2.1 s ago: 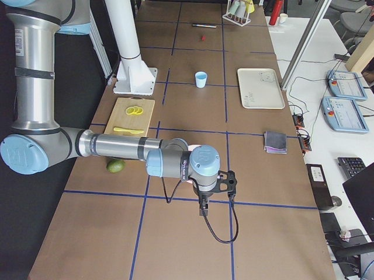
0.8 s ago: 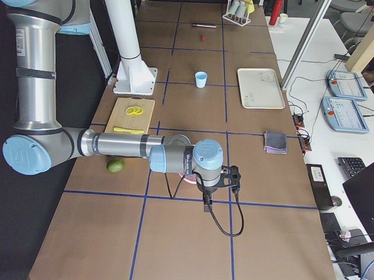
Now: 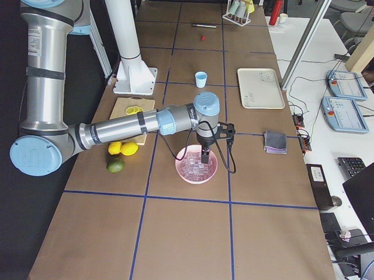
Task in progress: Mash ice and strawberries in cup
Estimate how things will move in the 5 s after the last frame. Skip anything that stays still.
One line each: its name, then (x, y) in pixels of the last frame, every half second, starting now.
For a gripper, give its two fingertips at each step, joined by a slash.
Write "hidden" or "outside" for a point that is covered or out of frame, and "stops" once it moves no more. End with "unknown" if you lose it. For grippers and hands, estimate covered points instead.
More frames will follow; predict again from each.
clear ice cube: (195, 166) (195, 166) (195, 166) (195, 166) (195, 166) (195, 166) (195, 161) (194, 154) (195, 136) (198, 105) (201, 75)
robot's right gripper: (207, 144)/(205, 162) (199, 140)/(197, 156) (195, 147)/(194, 159) (193, 151)/(192, 161) (193, 155)/(192, 165) (193, 156)/(193, 166) (194, 156)/(194, 165) (193, 155)/(193, 158) (196, 133)/(196, 137) (208, 94)/(208, 97) (202, 73)/(202, 75)

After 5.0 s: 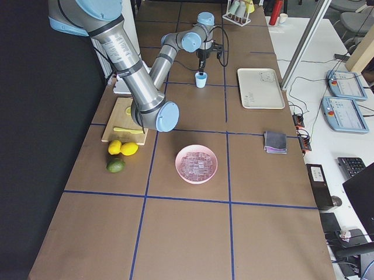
robot's right gripper: (202, 73)/(202, 75) (204, 70)/(204, 72) (205, 70)/(204, 72) (204, 70)/(204, 72) (205, 70)/(204, 73) (205, 68)/(203, 73) (205, 64)/(203, 73) (207, 61)/(205, 70) (206, 73)/(205, 85) (201, 110)/(202, 124) (197, 145)/(197, 160)

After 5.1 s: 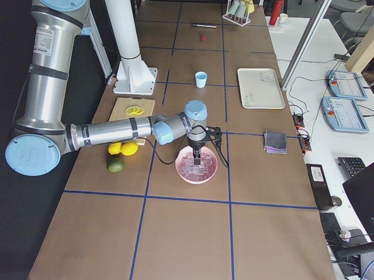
clear ice cube: (198, 173) (198, 173) (198, 173) (198, 173) (198, 173) (198, 173) (198, 173) (197, 172) (193, 161) (192, 142) (198, 110)
robot's right gripper: (197, 149)/(197, 164) (197, 161)/(197, 171) (196, 163)/(196, 173) (195, 163)/(195, 173) (196, 164)/(196, 174) (197, 164)/(197, 174) (196, 165)/(196, 175) (196, 166)/(196, 173) (195, 163)/(195, 167) (193, 140)/(193, 143) (206, 98)/(206, 101)

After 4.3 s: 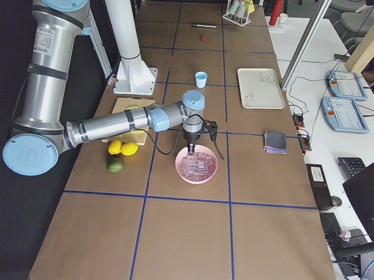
clear ice cube: (191, 154) (196, 122) (201, 90) (203, 73) (201, 71) (201, 71) hidden hidden hidden hidden hidden
robot's right gripper: (191, 150)/(191, 154) (203, 115)/(203, 118) (205, 79)/(205, 82) (204, 69)/(203, 71) (202, 69)/(202, 71) (202, 70)/(201, 72) (202, 69)/(201, 72) (203, 66)/(201, 73) (205, 65)/(203, 74) (203, 74)/(201, 85) (202, 94)/(201, 107)

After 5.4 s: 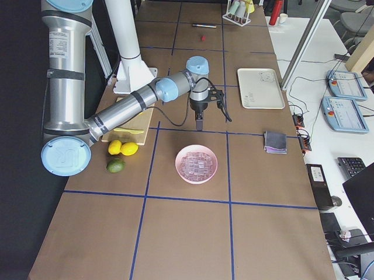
clear ice cube: (203, 168) (203, 168) (203, 168) (203, 168) (203, 168) (203, 168) (203, 168) (204, 147) (206, 124) (208, 100) (207, 88)
robot's right gripper: (200, 117)/(200, 131) (199, 138)/(199, 153) (198, 149)/(198, 163) (199, 156)/(199, 168) (201, 157)/(202, 168) (201, 158)/(202, 169) (201, 159)/(201, 170) (202, 160)/(202, 163) (203, 138)/(203, 141) (209, 99)/(209, 102) (204, 73)/(203, 75)

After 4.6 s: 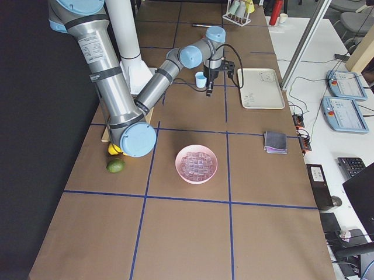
clear ice cube: (209, 96) (206, 86) (203, 76) (202, 72) (201, 73) (201, 73) hidden hidden hidden hidden hidden
robot's left gripper: outside outside outside outside outside outside outside outside (208, 4)/(207, 9) (205, 22)/(205, 27) (204, 31)/(204, 37)
robot's right gripper: (208, 92)/(208, 95) (204, 71)/(203, 73) (204, 69)/(203, 71) (203, 70)/(202, 72) (202, 71)/(201, 73) (202, 70)/(201, 74) (203, 67)/(200, 74) (203, 62)/(200, 71) (210, 68)/(209, 78) (222, 93)/(225, 105) (220, 118)/(223, 133)

